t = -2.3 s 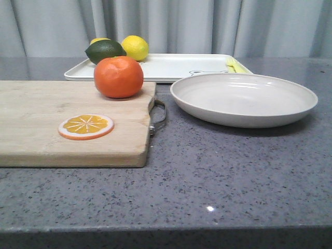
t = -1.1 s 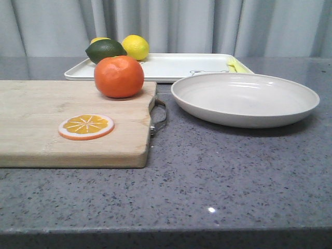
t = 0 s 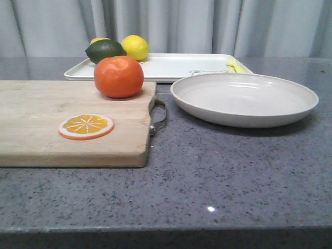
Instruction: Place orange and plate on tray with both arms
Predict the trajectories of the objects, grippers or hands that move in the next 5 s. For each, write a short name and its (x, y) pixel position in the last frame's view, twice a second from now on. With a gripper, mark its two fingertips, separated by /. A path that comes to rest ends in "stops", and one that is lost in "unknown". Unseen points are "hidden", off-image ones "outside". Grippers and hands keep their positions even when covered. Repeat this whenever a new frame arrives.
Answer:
whole orange: (119, 77) (119, 77) (119, 77) (119, 77) (118, 78) (118, 78) (118, 78) (156, 51) (202, 48) (236, 72) (237, 80)
robot's left gripper: outside outside outside (116, 38)/(143, 38) (121, 65)/(147, 66) (122, 79)/(148, 80) (123, 80)/(147, 81) (137, 49)/(161, 47) (208, 51)/(235, 49) (235, 77)/(264, 77) (236, 81)/(264, 81)

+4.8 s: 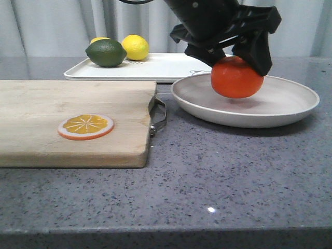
whole orange: (237, 77) (236, 85) stops
robot's left gripper: (236, 76)/(265, 76) (235, 83)/(265, 83) (234, 74)/(272, 75) outside outside outside outside stops
robot's right gripper: outside outside outside outside outside outside outside outside (305, 69)/outside (293, 85)/(325, 88) (289, 97)/(320, 100)

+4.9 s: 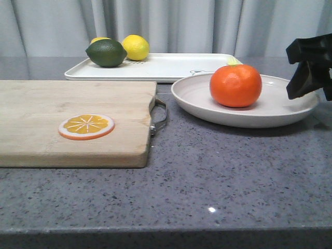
whole orange: (236, 86) (236, 86) (236, 86) (231, 85) (211, 16) (186, 31) (172, 44) (176, 54) stops
round white plate: (245, 100) (245, 100) (245, 100) (242, 100) (221, 27) (193, 41) (177, 53) (180, 62) stops
robot's right gripper: (290, 96)/(321, 99) (290, 98)/(318, 101) (290, 107)/(310, 109) (293, 97)/(297, 98) (272, 21)/(275, 22) (228, 30)/(230, 31) (214, 51)/(216, 52) (216, 64)/(218, 65) (215, 64)/(218, 65) (211, 40)/(226, 45) outside

